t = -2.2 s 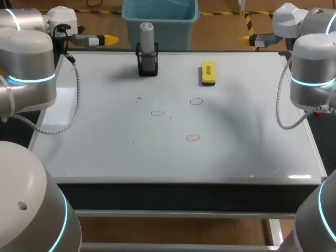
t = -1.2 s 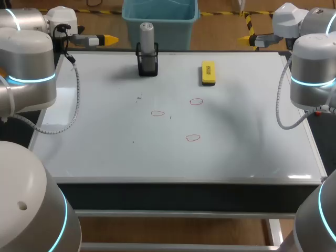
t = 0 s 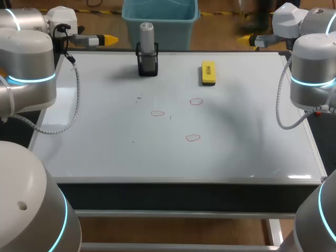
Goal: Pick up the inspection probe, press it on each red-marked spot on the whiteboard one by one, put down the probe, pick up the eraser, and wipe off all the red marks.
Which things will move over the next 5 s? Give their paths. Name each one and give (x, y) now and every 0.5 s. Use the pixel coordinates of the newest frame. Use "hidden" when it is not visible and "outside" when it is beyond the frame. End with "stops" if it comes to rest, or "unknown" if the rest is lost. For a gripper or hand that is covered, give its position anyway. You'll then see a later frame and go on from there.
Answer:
teal plastic bin: (161, 23) (161, 23) (161, 23) (165, 15) (169, 7) hidden hidden hidden hidden hidden hidden
robot's left gripper: (99, 33) (99, 33) (99, 33) (104, 32) (114, 32) (130, 33) (141, 34) (152, 36) (157, 36) stops

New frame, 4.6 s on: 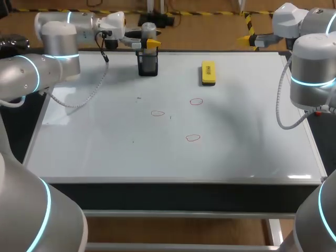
gray cylindrical probe: (149, 47) (148, 40) (145, 31) (140, 19) (122, 19) (103, 30) (96, 38) (92, 45) stops
robot's left gripper: (157, 37) (156, 32) (152, 17) (147, 4) (130, 3) (108, 17) (97, 28) stops
robot's right gripper: (255, 28) (255, 28) (255, 28) (255, 28) (255, 28) (255, 28) (255, 28) (254, 29) (247, 31) (231, 36) (226, 37)

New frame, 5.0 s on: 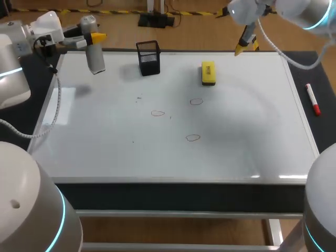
yellow eraser: (208, 73) (208, 73) (208, 73) (208, 73) (208, 73) (208, 73) (208, 73) (210, 73) (214, 66) (237, 66) (257, 67)
robot's right gripper: (226, 37) (222, 39) (218, 57) (217, 64) (211, 67) (209, 69) (210, 72) (211, 73) (215, 66) (237, 62) (260, 67)

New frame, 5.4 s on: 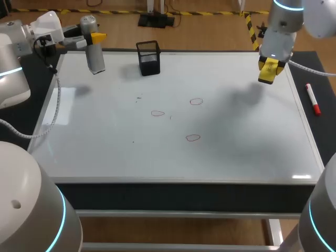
gray cylindrical probe: (93, 45) (103, 48) (113, 51) (144, 70) (157, 82) (158, 87) (157, 89) (157, 90) (152, 87) (138, 75) (114, 60)
robot's left gripper: (98, 30) (98, 30) (120, 37) (154, 58) (167, 71) (166, 77) (165, 80) (165, 80) (164, 79) (145, 61) (118, 45)

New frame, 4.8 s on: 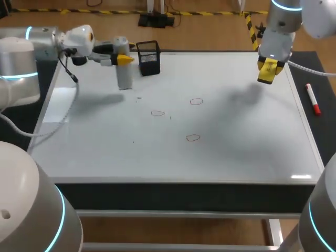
gray cylindrical probe: (123, 63) (101, 55) (98, 55) stops
yellow eraser: (268, 70) (268, 70) (264, 70) (246, 75) (208, 87) (175, 97) (156, 105) (150, 111) (154, 112) (166, 108) (183, 95)
robot's left gripper: (129, 50) (106, 42) (102, 42) stops
robot's right gripper: (269, 70) (269, 70) (269, 70) (251, 74) (205, 88) (170, 100) (151, 104) (149, 109) (154, 111) (168, 109) (180, 92)

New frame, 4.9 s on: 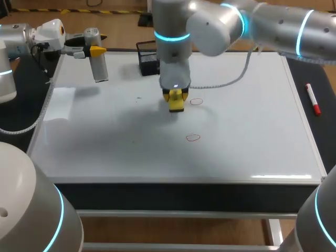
gray cylindrical probe: (97, 55) (97, 55) (97, 55) (97, 55) (100, 56) (113, 62) (150, 64) (178, 66) (191, 74) (195, 77) (196, 79)
yellow eraser: (176, 99) (211, 79) (239, 66) (256, 65) (263, 65) stops
robot's left gripper: (102, 42) (102, 42) (102, 42) (102, 42) (102, 42) (119, 50) (157, 54) (187, 56) (200, 64) (204, 67) (205, 69)
robot's right gripper: (177, 98) (207, 75) (247, 65) (262, 64) (265, 65) stops

